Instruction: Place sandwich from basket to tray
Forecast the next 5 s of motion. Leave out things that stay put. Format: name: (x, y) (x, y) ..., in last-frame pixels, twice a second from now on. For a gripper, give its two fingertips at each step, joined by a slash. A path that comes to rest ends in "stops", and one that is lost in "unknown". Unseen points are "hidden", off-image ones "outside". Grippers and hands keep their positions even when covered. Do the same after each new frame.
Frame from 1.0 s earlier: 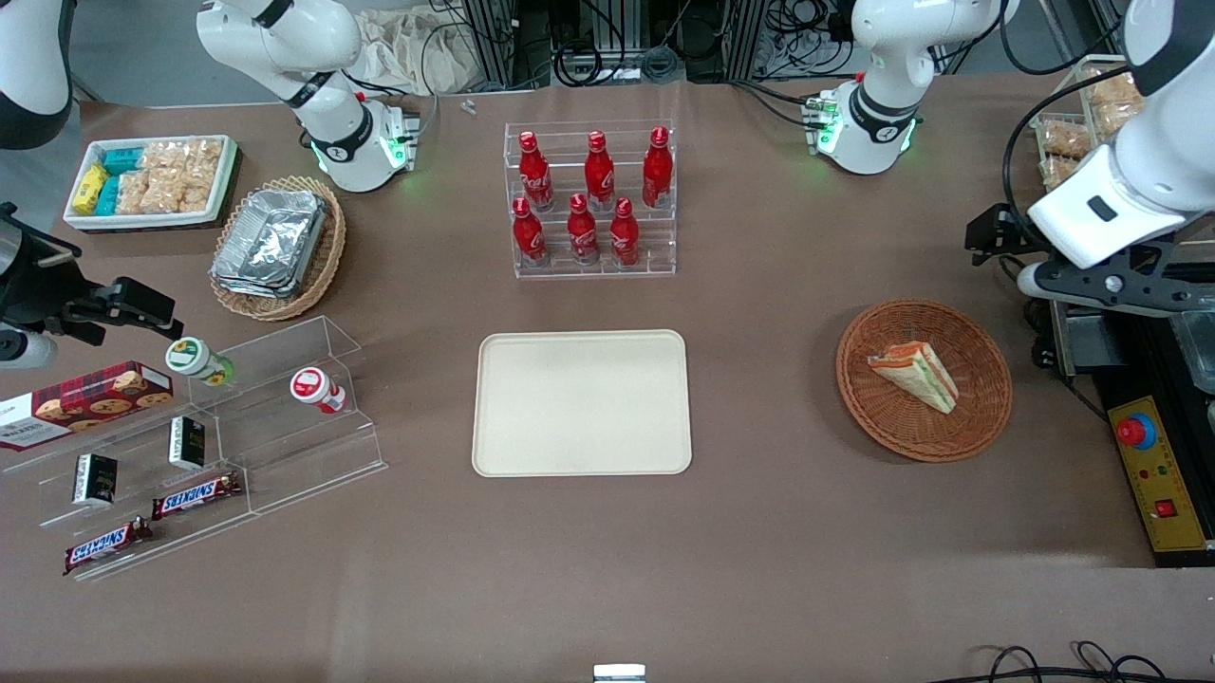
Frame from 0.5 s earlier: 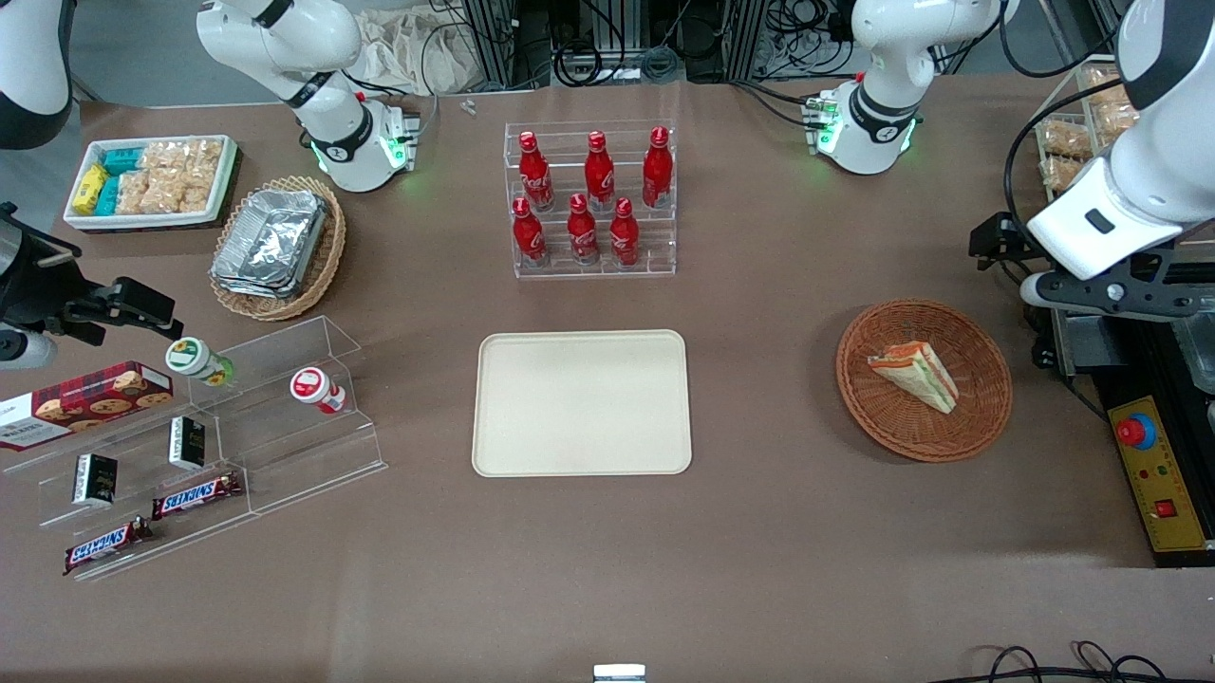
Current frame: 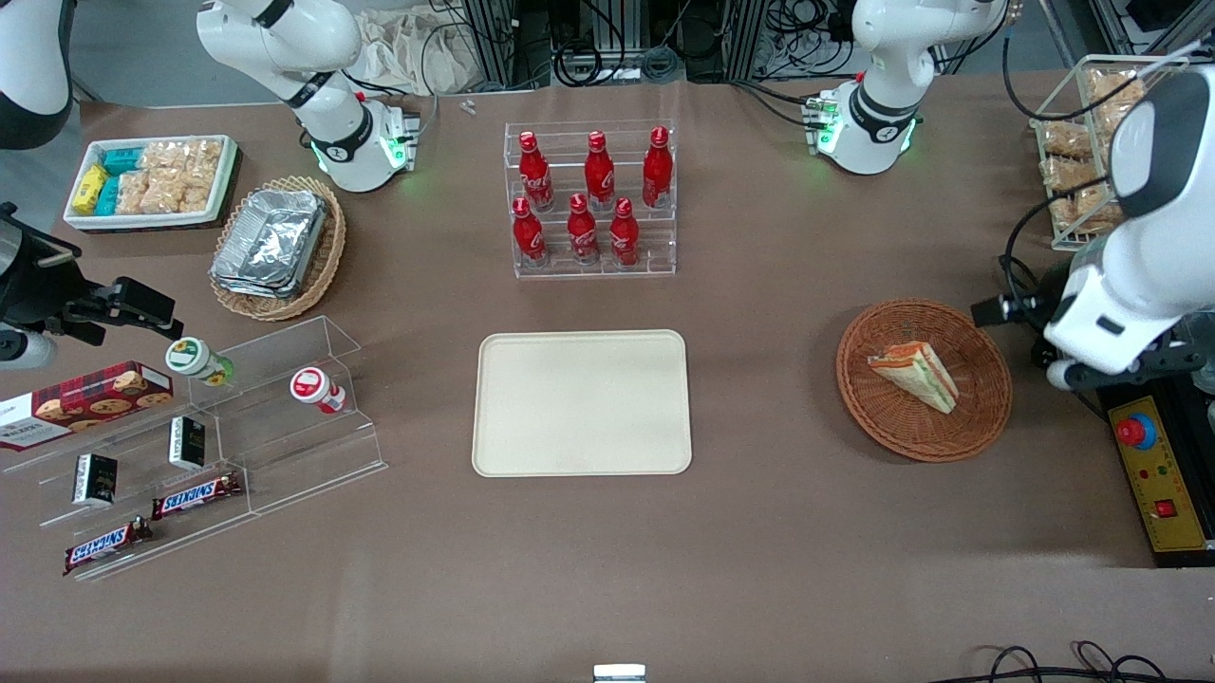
wrapped triangular sandwich: (915, 374) (915, 374) (915, 374) (915, 374) (936, 366) (883, 351) (731, 370) (666, 397) stops
gripper: (982, 320)/(1056, 307) (918, 376)/(964, 339) (900, 374)/(931, 334) (894, 376)/(921, 340) (919, 364)/(931, 348) (869, 326)/(882, 321) (720, 325)/(733, 326) (659, 363)/(670, 364) (651, 382)/(669, 382) (659, 382)/(713, 375) (765, 352)/(833, 346)

